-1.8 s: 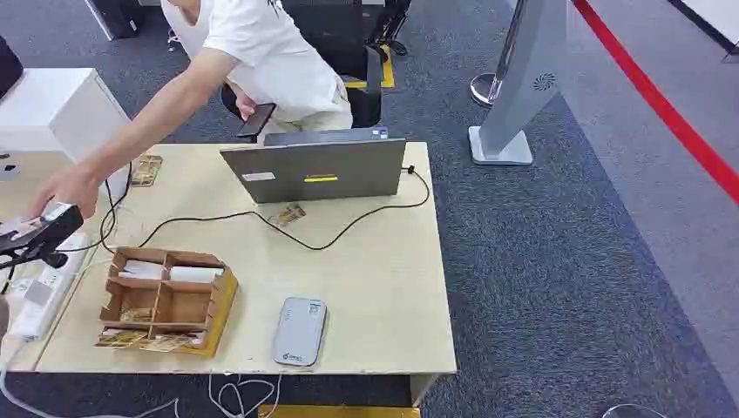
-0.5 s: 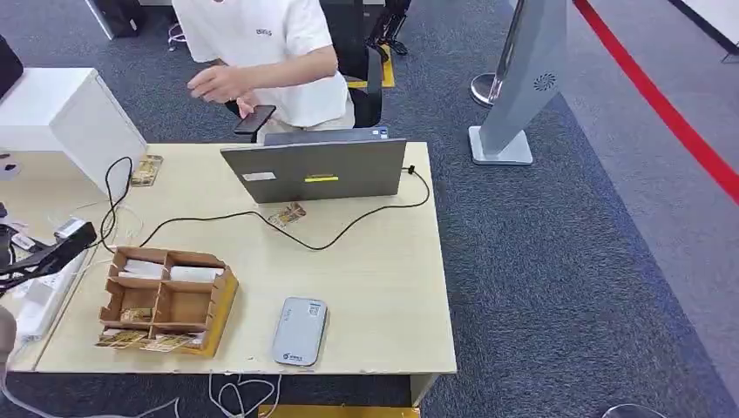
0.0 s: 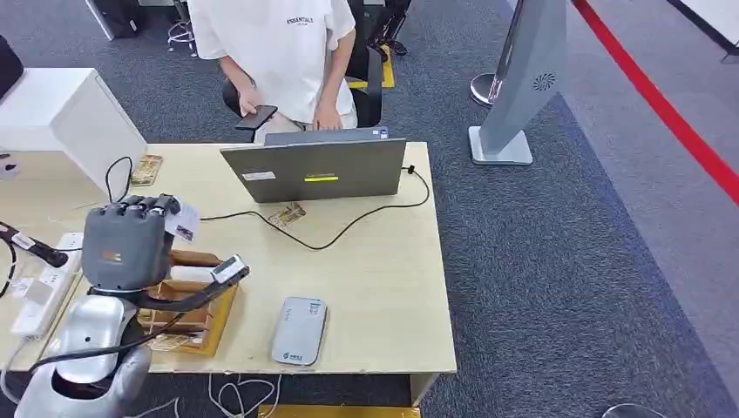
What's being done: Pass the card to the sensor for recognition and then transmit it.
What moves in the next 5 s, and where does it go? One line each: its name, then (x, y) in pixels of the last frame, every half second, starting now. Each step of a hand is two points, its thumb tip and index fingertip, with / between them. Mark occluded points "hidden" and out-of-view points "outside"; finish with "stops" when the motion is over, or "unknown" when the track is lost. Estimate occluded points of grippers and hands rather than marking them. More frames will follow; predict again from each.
white card: (179, 219) (268, 239) (279, 257) (285, 282) (285, 297) (283, 303) (280, 307) (259, 255) (134, 179) (63, 174) (135, 176)
left robot hand: (169, 221)/(174, 206) (257, 240)/(266, 224) (269, 256)/(277, 240) (276, 278)/(285, 261) (277, 292)/(285, 274) (275, 297)/(283, 279) (273, 301)/(282, 284) (250, 252)/(257, 236) (123, 177)/(130, 158) (49, 174)/(50, 155) (77, 202)/(63, 139)
human hand on the right: (315, 126)/(322, 135) (328, 128)/(333, 136) (328, 128)/(333, 136) (324, 126)/(328, 136) (325, 126)/(329, 136) (326, 127)/(330, 136) (324, 127)/(328, 136) (321, 123)/(327, 134) (237, 116)/(227, 133) (89, 160)/(94, 173) (143, 166)/(148, 186)

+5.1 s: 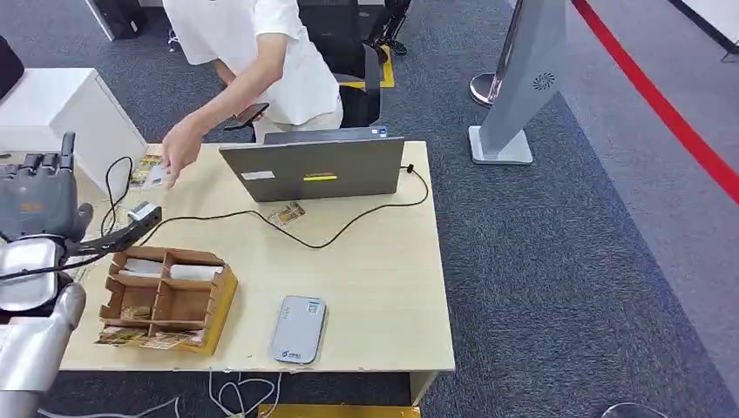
white card: (156, 176) (206, 169) stops
left robot hand: (87, 208)/(69, 134) (125, 221)/(103, 144) (182, 304)/(173, 237) (204, 351)/(192, 287) (200, 375)/(177, 310) (164, 386)/(126, 324) (133, 383)/(92, 325) (140, 371)/(101, 313) (156, 358)/(120, 298) (176, 353)/(146, 293) (203, 364)/(189, 299)
human hand on the right: (164, 165)/(169, 187) (211, 169)/(218, 180) (285, 126)/(297, 135) (311, 113)/(327, 121) (306, 121)/(325, 128) (302, 126)/(312, 134) (308, 129)/(315, 136) (314, 129)/(320, 136) (319, 128)/(324, 136) (317, 127)/(325, 135) (310, 124)/(325, 132)

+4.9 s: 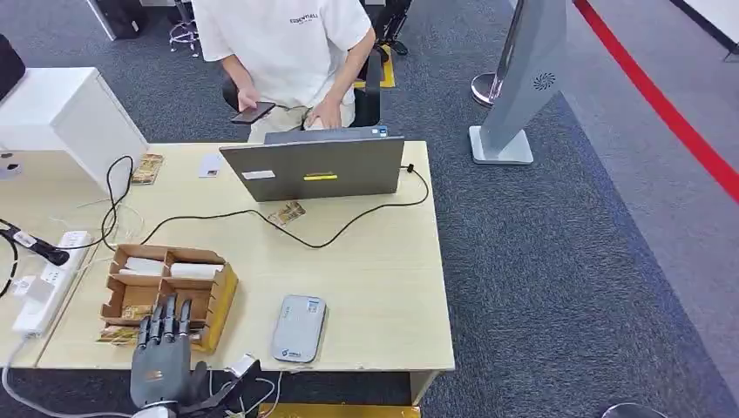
left robot hand: (202, 364)/(187, 299) (206, 364)/(195, 300) (207, 364)/(199, 301) (198, 366)/(190, 301) (189, 369)/(181, 301) (182, 368)/(172, 300) (175, 366)/(162, 298) (169, 363)/(153, 296) (168, 362)/(151, 296) (171, 360)/(154, 296) (167, 354)/(157, 311)
human hand on the right: (307, 124)/(323, 132) (321, 126)/(330, 135) (331, 128)/(335, 137) (328, 129)/(333, 137) (326, 129)/(330, 137) (322, 129)/(327, 137) (318, 129)/(324, 137) (314, 129)/(320, 137) stops

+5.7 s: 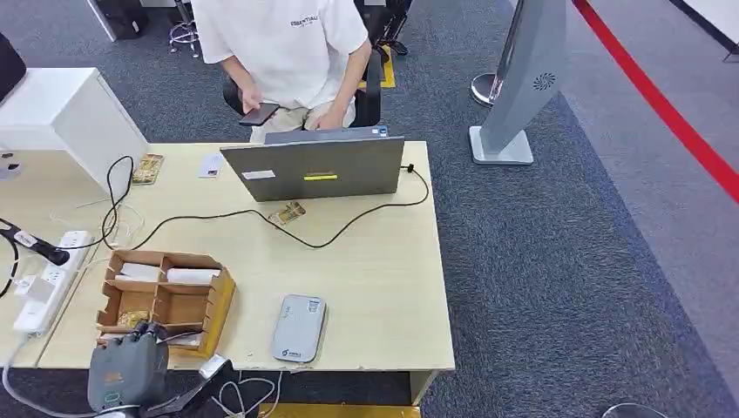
gold patterned card: (172, 338) (163, 325) (155, 293) (148, 236) (140, 179) hidden hidden hidden hidden hidden hidden
black smartphone: (259, 114) (256, 114) (252, 115) (246, 116) (240, 117) (239, 117) (241, 115) (242, 113) (244, 113) stops
left robot hand: (161, 345)/(162, 331) (151, 333)/(152, 318) (142, 302)/(143, 285) (134, 242)/(135, 224) (126, 182)/(128, 163) outside outside outside outside outside outside
human hand on the left: (256, 107)/(247, 113) (253, 107)/(244, 113) (249, 108)/(240, 113) (244, 109)/(236, 114) (238, 109)/(231, 115) (236, 109)/(230, 115) (238, 108)/(231, 114) (239, 108)/(233, 113) stops
human hand on the right: (309, 125)/(316, 134) (283, 106)/(289, 118) (250, 102)/(253, 115) (204, 122)/(203, 132) (159, 141)/(154, 149) (160, 147)/(156, 155) (193, 144)/(193, 154) (226, 141)/(229, 153) outside outside outside

